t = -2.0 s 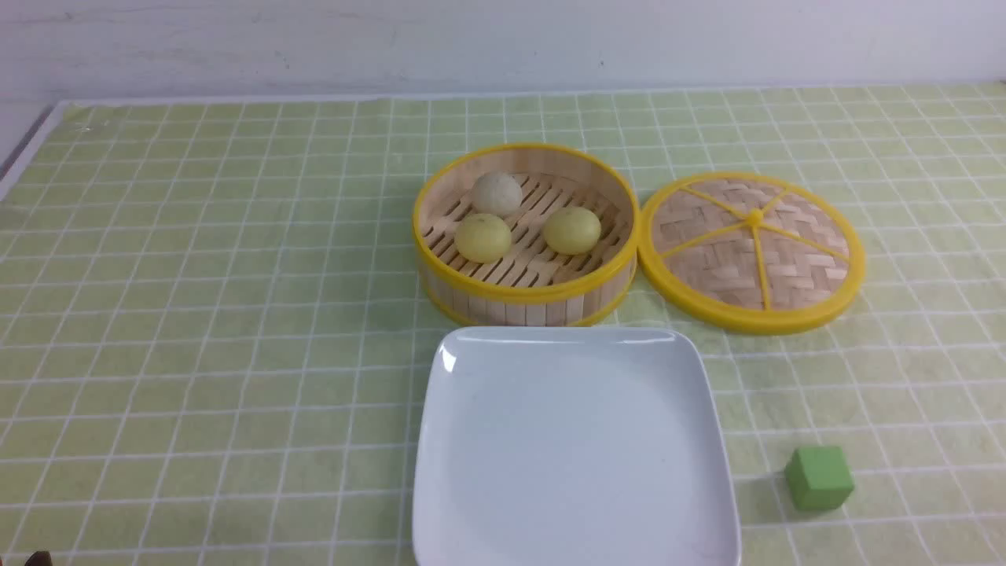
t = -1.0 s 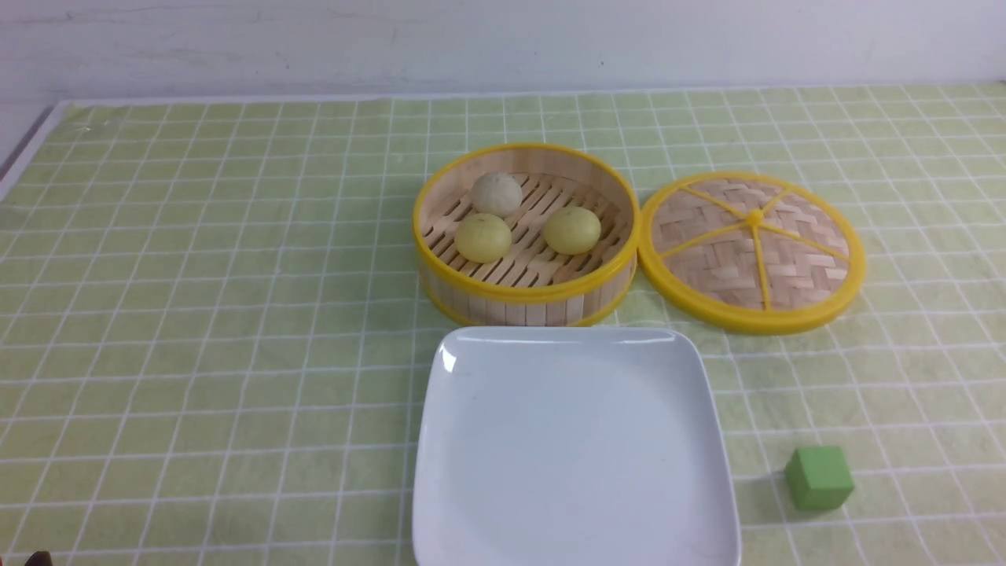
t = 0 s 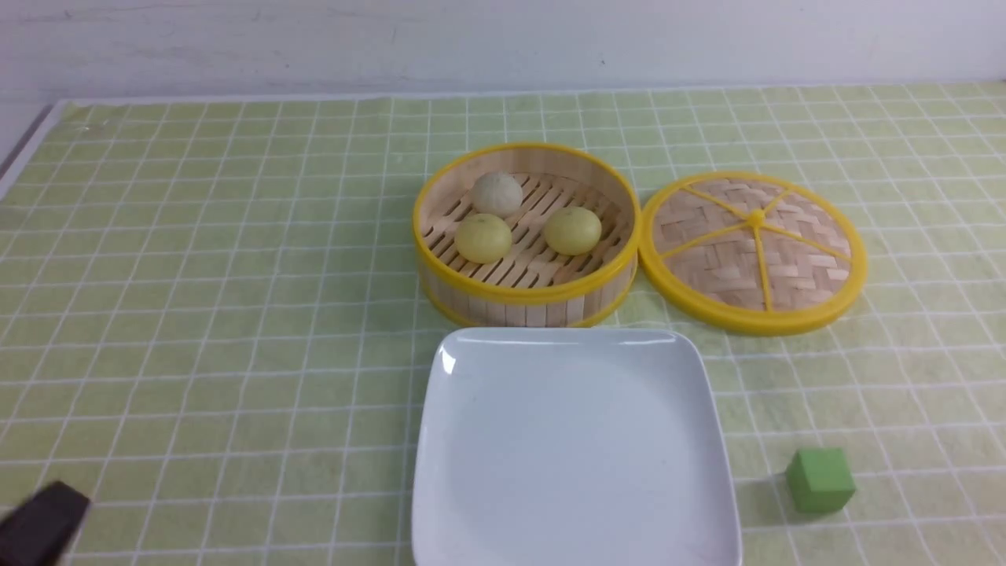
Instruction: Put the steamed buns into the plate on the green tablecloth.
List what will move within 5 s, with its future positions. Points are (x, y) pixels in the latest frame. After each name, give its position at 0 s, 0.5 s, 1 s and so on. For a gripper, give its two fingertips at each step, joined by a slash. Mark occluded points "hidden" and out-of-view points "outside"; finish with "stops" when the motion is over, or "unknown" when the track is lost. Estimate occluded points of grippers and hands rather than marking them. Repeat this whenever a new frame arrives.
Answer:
yellow steamed bun: (572, 230) (572, 230) (572, 230) (589, 170) (606, 111) (637, 380) (635, 429) stops
yellow steamed bun: (483, 237) (483, 237) (483, 237) (483, 237) (483, 237) (483, 237) (483, 237) (483, 237) (483, 237) (478, 215) (469, 167)
robot's left gripper: (59, 515)/(70, 502) outside (216, 509)/(225, 505) (209, 505)/(236, 493) (209, 497)/(237, 485) (206, 477)/(236, 464) (202, 433)/(232, 419) (324, 288)/(325, 288) (457, 202)/(502, 195) (472, 231)/(487, 229) (466, 142)/(469, 142)
robot's right gripper: outside (1002, 496)/(1004, 497) (652, 280)/(681, 273) (567, 223)/(596, 209) (592, 128)/(595, 127) (621, 388)/(627, 386) (680, 342)/(724, 325) (967, 469)/(967, 469) (965, 552)/(966, 551) stops

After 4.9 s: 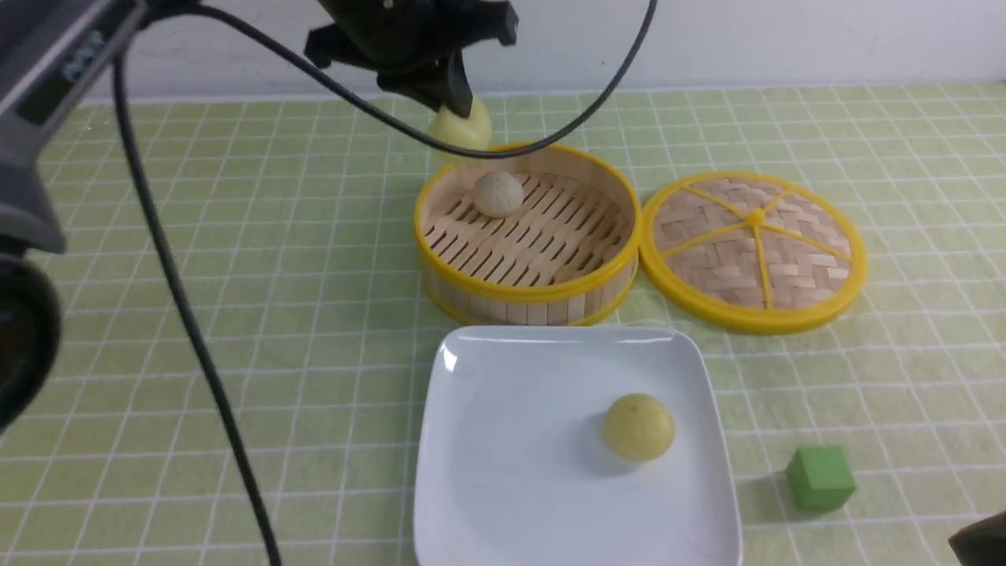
yellow steamed bun: (461, 126) (503, 330) (517, 413) stops
white steamed bun: (497, 193) hidden hidden (497, 193) (497, 197) (478, 119) (446, 119) (472, 273) (498, 427) (517, 516) (521, 513)
robot's left gripper: (461, 110)/(464, 110) (514, 400)/(529, 402) (492, 230)/(547, 223) (483, 167)/(504, 163) (467, 202)/(509, 201) (479, 121)/(482, 121) (447, 110)/(451, 110) (537, 516)/(543, 519) (513, 488)/(574, 515) (477, 396)/(538, 428) (501, 416)/(501, 416)
robot's right gripper: (963, 553)/(967, 551) (961, 554)/(967, 550) (959, 555)/(968, 550) (950, 541)/(961, 534) (947, 538)/(960, 530) (947, 540)/(963, 531) (947, 544)/(965, 534) (938, 550)/(959, 539) outside outside outside

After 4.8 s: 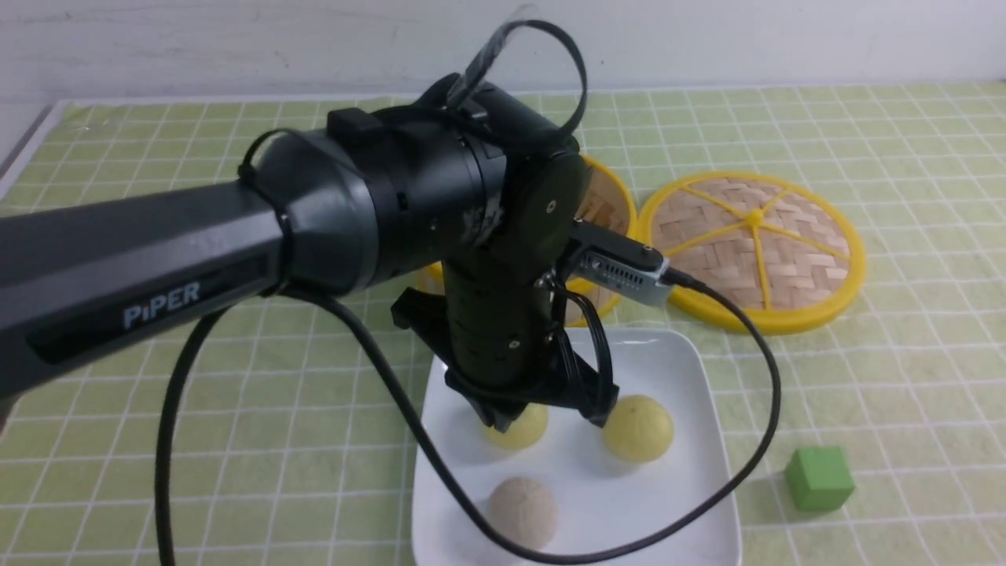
robot's left gripper: (499, 413)/(505, 417) (501, 416)/(501, 416) (510, 407)/(512, 408) (500, 375)/(503, 376) (391, 232)/(394, 234) (182, 402)/(185, 403) (244, 477)/(248, 479) (244, 499)/(249, 501) (75, 545)/(85, 545) outside outside

